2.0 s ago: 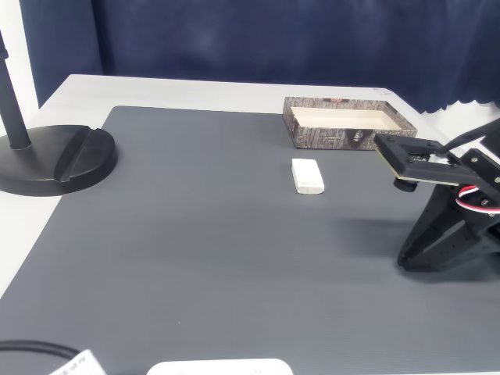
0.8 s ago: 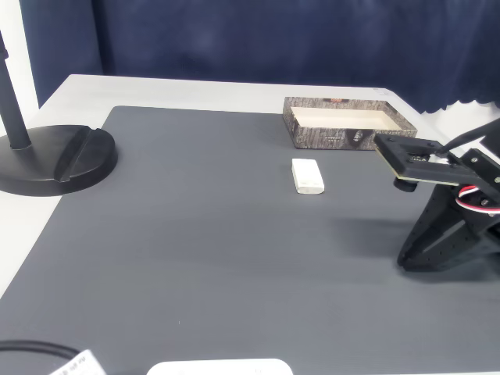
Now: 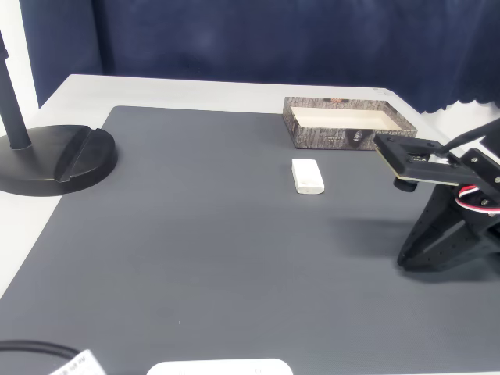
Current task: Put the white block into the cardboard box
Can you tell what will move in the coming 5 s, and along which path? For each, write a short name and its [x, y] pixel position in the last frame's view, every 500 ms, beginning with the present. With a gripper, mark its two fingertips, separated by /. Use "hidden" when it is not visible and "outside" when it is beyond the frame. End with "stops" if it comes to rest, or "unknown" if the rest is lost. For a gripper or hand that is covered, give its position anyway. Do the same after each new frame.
black robot gripper: [399, 262]/[405, 268] [400, 242]/[405, 248] [401, 222]/[406, 228] [394, 201]/[398, 207] [375, 177]/[378, 182] [352, 159]/[354, 164] [323, 152]/[325, 156] [314, 151]/[318, 154] [310, 153]/[317, 154] [307, 154]/[324, 154] [304, 153]/[343, 154]

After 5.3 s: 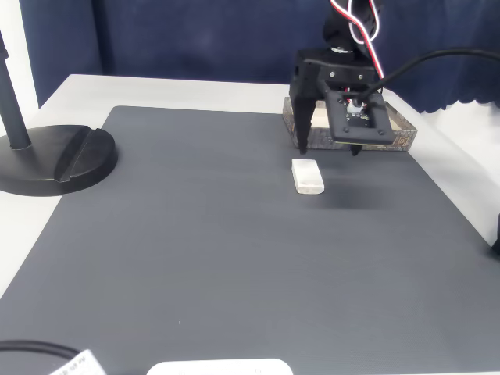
white block: [308, 176] [308, 176] [308, 176] [308, 176] [308, 176] [305, 176] [300, 176] [309, 164] [322, 142] [340, 107] [349, 95]
black robot gripper: [302, 153]/[355, 154] [295, 156]/[347, 158] [288, 159]/[340, 163] [283, 163]/[335, 168] [284, 171]/[336, 174] [284, 175]/[328, 177] [284, 175]/[315, 177] [295, 163]/[324, 165] [312, 141]/[335, 146] [338, 104]/[348, 114] [350, 90]/[353, 102]

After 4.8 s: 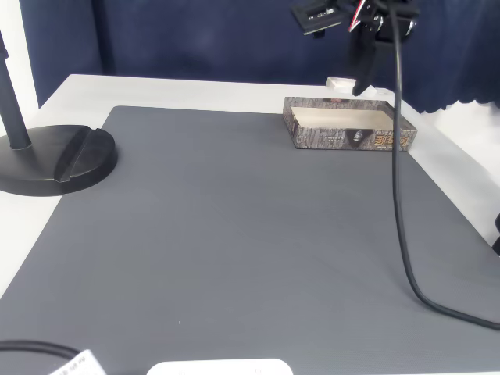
white block: [351, 86] [345, 108] [339, 115] [335, 121] [336, 123] stops
black robot gripper: [354, 82]/[355, 95] [345, 103]/[349, 114] [337, 108]/[343, 121] [333, 113]/[340, 126] [333, 116]/[341, 130] [336, 103]/[346, 121] [340, 79]/[353, 103] [344, 56]/[361, 85] [357, 79]/[368, 95] [371, 146]/[377, 152] [379, 198]/[385, 205]

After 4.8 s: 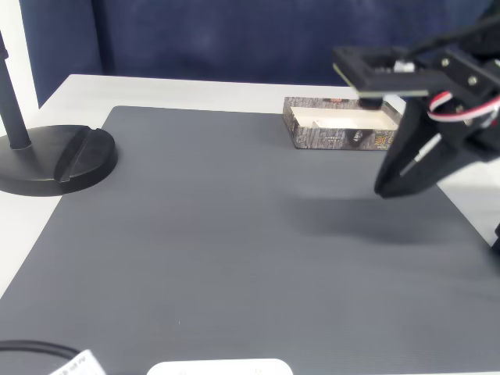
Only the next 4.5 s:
black robot gripper: [377, 190]/[383, 196] [382, 211]/[388, 217] [387, 232]/[393, 239] [393, 253]/[398, 260] [394, 252]/[399, 259] [395, 252]/[400, 259] [397, 257]/[402, 263] [398, 261]/[404, 267] stops

